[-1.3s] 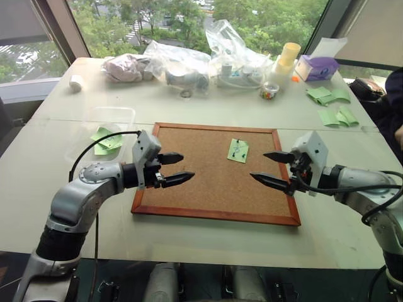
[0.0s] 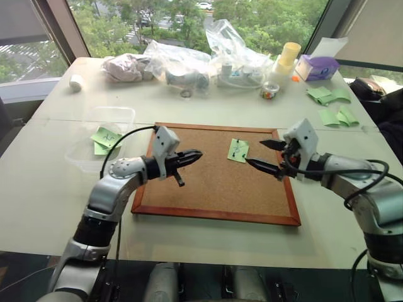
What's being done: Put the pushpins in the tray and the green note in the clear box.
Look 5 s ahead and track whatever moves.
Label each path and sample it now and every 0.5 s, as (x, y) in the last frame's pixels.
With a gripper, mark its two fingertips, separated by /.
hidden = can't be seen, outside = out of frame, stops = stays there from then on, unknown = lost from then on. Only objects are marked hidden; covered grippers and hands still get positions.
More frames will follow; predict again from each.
dark pushpin: (238, 140) (237, 140) (235, 140) (243, 130) (283, 141) (304, 155) (297, 162) hidden hidden (298, 162) (297, 162)
dark pushpin: (243, 155) (242, 155) (240, 155) (239, 155) (238, 155) (239, 155) (238, 155) (238, 155) (238, 155) (254, 143) (284, 135)
left gripper: (203, 154)/(201, 152) (210, 161)/(209, 159) (208, 162)/(207, 160) (207, 162)/(206, 160) stops
right gripper: (245, 159)/(259, 142) (228, 144)/(244, 134) (230, 141)/(237, 137) (241, 129)/(243, 127) (280, 139)/(283, 138) (302, 154)/(307, 151) (288, 152)/(310, 147) (248, 157)/(265, 148) (234, 157)/(243, 152) (252, 143)/(254, 141) (280, 132)/(286, 131)

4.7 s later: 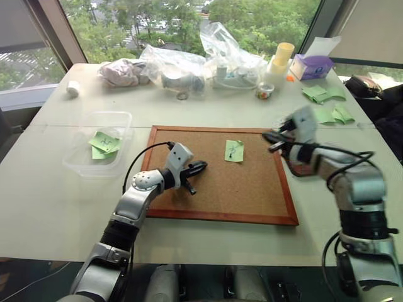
green paper note: (234, 151) (233, 151) (233, 151) (233, 151) (232, 151) (232, 146) (231, 139) (227, 145) (223, 149) (216, 146) (209, 145)
dark pushpin: (264, 135) (288, 140) (297, 152) hidden (300, 157) (300, 157) hidden hidden hidden hidden hidden
dark pushpin: (230, 155) (229, 155) (229, 155) (229, 155) (228, 155) (228, 151) (227, 143) (223, 151) (228, 155) (270, 156) (303, 157)
left gripper: (207, 165)/(206, 162) (206, 165)/(205, 163) (206, 165)/(205, 163) (206, 165)/(204, 163) (205, 165)/(204, 163) (205, 165)/(203, 163) (207, 159)/(204, 157) (220, 135)/(209, 133) (228, 139)/(222, 137) (220, 134)/(215, 132) (211, 131)/(207, 130)
right gripper: (262, 135)/(264, 133) (283, 137)/(292, 135) (290, 147)/(306, 146) (273, 150)/(286, 146) (239, 155)/(247, 150) (225, 151)/(227, 149) (224, 143)/(227, 141) (220, 151)/(223, 148) (226, 155)/(228, 153) (267, 155)/(272, 153) (298, 156)/(309, 153)

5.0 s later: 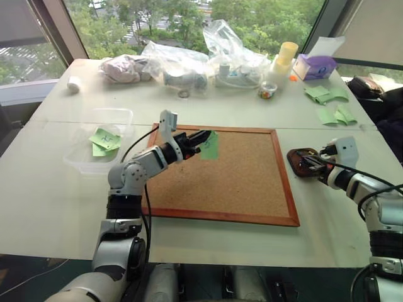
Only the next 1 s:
green paper note: (209, 145) (204, 137) (111, 112)
left gripper: (211, 131)/(207, 130) (207, 124)/(203, 123) (107, 101)/(103, 98)
right gripper: (298, 156)/(309, 153) (293, 151)/(316, 145) (232, 160)/(245, 138)

